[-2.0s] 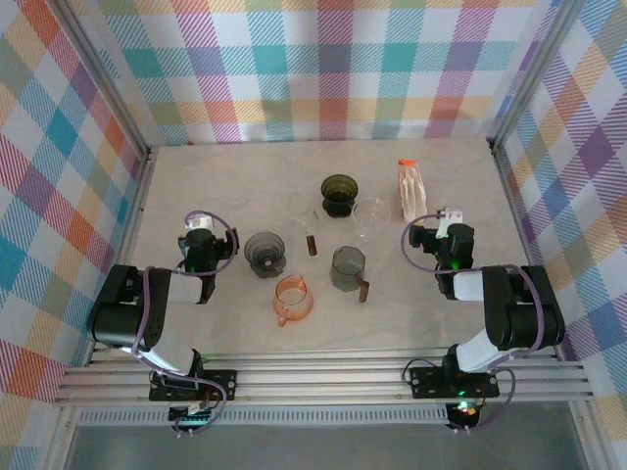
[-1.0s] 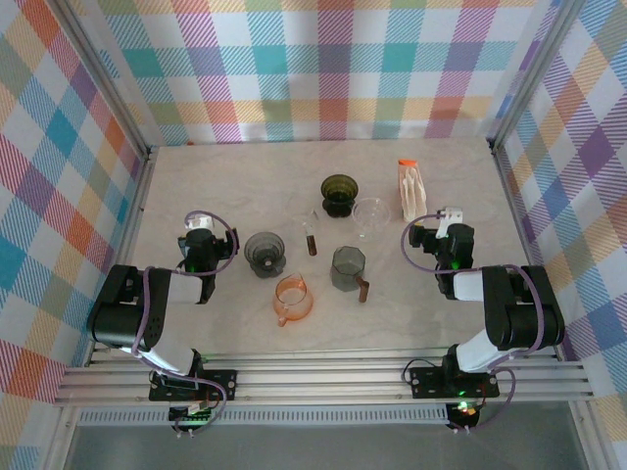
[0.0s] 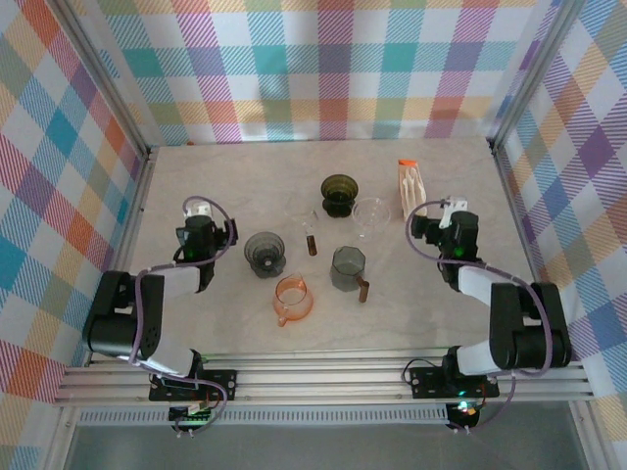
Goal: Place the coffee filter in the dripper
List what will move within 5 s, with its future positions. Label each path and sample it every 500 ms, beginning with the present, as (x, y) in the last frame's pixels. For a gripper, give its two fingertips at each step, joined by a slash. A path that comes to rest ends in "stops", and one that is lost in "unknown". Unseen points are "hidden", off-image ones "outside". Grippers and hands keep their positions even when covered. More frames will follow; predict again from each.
orange glass carafe: (293, 300) (293, 300) (293, 300) (293, 300) (294, 300) (299, 303) (309, 309) stops
clear glass dripper: (370, 216) (370, 216) (370, 216) (370, 216) (370, 216) (370, 216) (370, 216) (370, 216) (370, 216) (365, 221) (341, 244)
robot's left gripper: (192, 227)/(225, 222) (163, 220)/(187, 192) (214, 226)/(236, 204) (256, 283)/(281, 276) (268, 291)/(292, 290) (294, 280)/(313, 281) (296, 273)/(324, 274) (265, 273)/(295, 270) (259, 281)/(290, 277) (256, 281)/(286, 276) (248, 285)/(279, 279)
robot's right gripper: (421, 216)/(454, 218) (432, 200)/(462, 217) (394, 217)/(423, 228) (360, 259)/(391, 257) (362, 261)/(393, 259) (364, 262)/(395, 259) (373, 254)/(400, 254) (363, 239)/(385, 243) (359, 231)/(375, 236) (364, 233)/(370, 234) (380, 223)/(384, 223)

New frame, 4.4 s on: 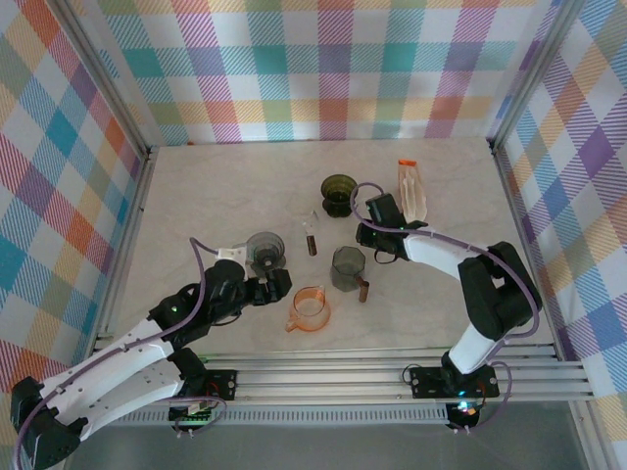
clear glass dripper: (370, 216) (346, 239) (321, 262) (305, 281) (305, 288) stops
robot's left gripper: (257, 280)/(287, 276) (250, 284)/(281, 279) (236, 282)/(268, 275) (223, 281)/(256, 273) (222, 282)/(256, 274) (223, 283)/(256, 276) (223, 284)/(256, 276) (225, 284)/(258, 277) (230, 285)/(263, 278) stops
robot's right gripper: (362, 233)/(371, 235) (377, 227)/(380, 228) (348, 246)/(351, 245) (321, 300)/(323, 298) (323, 306)/(325, 304) (320, 312)/(326, 306) (316, 317)/(337, 297) (372, 239)/(389, 236) (405, 197)/(414, 198) (406, 175)/(413, 176) (404, 170)/(411, 171)

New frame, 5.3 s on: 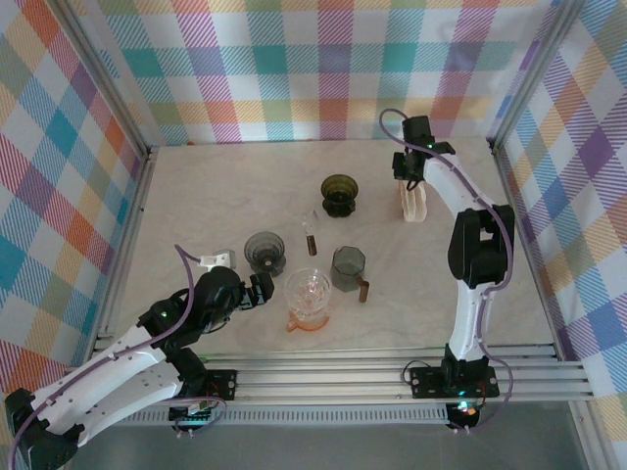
white paper coffee filter: (413, 194) (413, 193) (413, 192) (416, 190) (417, 200) (360, 255) (336, 280) (323, 289) (315, 289) (311, 289) (307, 289)
robot's left gripper: (234, 286)/(267, 279) (233, 285)/(266, 279) (233, 285)/(266, 278) (232, 284)/(265, 278) (232, 283)/(265, 277) (226, 285)/(259, 279) (225, 280)/(259, 275) (231, 283)/(264, 279) (248, 284)/(277, 282) (270, 287)/(291, 287) (268, 286)/(293, 287)
robot's right gripper: (404, 170)/(410, 171) (406, 174)/(409, 174) (409, 172)/(409, 172) (418, 165)/(418, 165) (422, 168)/(422, 168) (367, 230)/(367, 230) (326, 266)/(326, 266) (311, 260)/(311, 260) (302, 259)/(302, 259) (297, 263)/(305, 259) (307, 258)/(329, 248)

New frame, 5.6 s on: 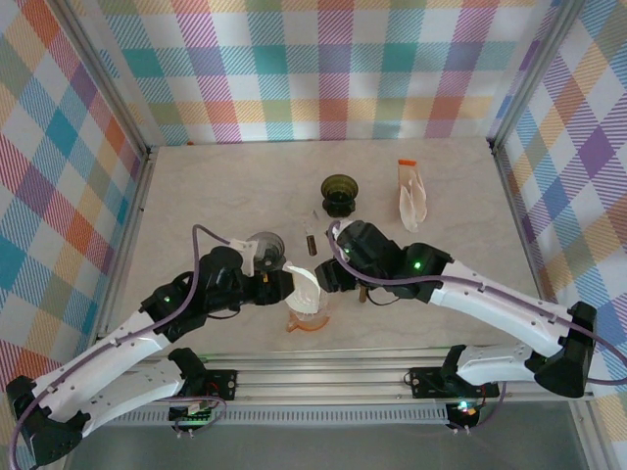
robot's right gripper: (320, 273)/(339, 264) (313, 281)/(319, 278) (314, 276)/(314, 276) (318, 277)/(318, 277) (318, 277)/(318, 277) (307, 278)/(330, 264) (304, 286)/(327, 274) (308, 292)/(328, 281) stops

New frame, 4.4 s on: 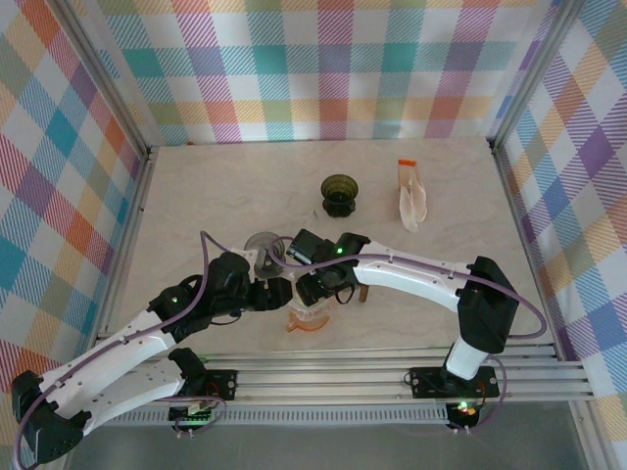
robot's left gripper: (270, 291)/(291, 289) (274, 290)/(291, 288) (274, 291)/(290, 289) (274, 291)/(290, 289) (275, 291)/(290, 290) (275, 291)/(290, 289) (275, 290)/(291, 289) (273, 290)/(292, 289) (270, 283)/(290, 281) (243, 286)/(262, 283) (239, 311)/(259, 305)
robot's right gripper: (308, 295)/(329, 284) (308, 295)/(329, 283) (308, 287)/(331, 275) (308, 288)/(331, 276) (308, 294)/(330, 281) (311, 283)/(335, 271) (336, 267)/(364, 257) (339, 266)/(367, 257) (344, 265)/(373, 255) (363, 282)/(389, 278) (353, 288)/(375, 283)

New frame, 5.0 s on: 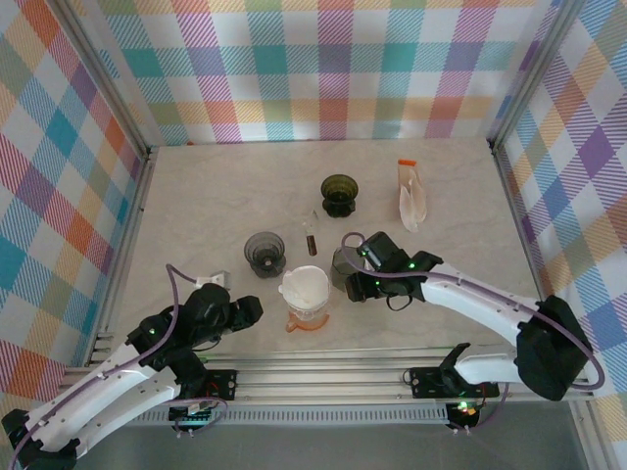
orange glass carafe: (309, 309) (309, 309) (309, 309) (309, 309) (309, 309) (309, 309) (308, 308) (306, 306) (304, 302) stops
clear glass dripper: (308, 292) (308, 292) (308, 292) (308, 292) (308, 292) (308, 292) (308, 289) (306, 285) (304, 281) (302, 276) (302, 275)
white paper coffee filter: (306, 287) (306, 287) (306, 287) (306, 287) (306, 287) (306, 287) (306, 284) (305, 280) (303, 275) (301, 269) (301, 268)
gray glass pitcher with wooden handle: (349, 270) (360, 270) (371, 270) (382, 270) (390, 271) (396, 272) stops
robot's left gripper: (239, 311)/(259, 305) (244, 313)/(264, 307) (259, 318)/(278, 313) (263, 324)/(281, 322) (270, 328)/(287, 330) (279, 320)/(294, 323) (284, 322)/(294, 325) (290, 319)/(297, 321) (294, 317)/(298, 318) (288, 314)/(299, 317) (279, 316)/(291, 319)
robot's right gripper: (353, 288)/(375, 283) (359, 286)/(369, 283) (377, 286)/(383, 285) (389, 287)/(395, 286) (395, 287)/(401, 286) (401, 289)/(407, 289) (403, 287)/(409, 287) (404, 288)/(411, 288) (405, 290)/(411, 290) (404, 290)/(411, 290) (394, 285)/(416, 285)

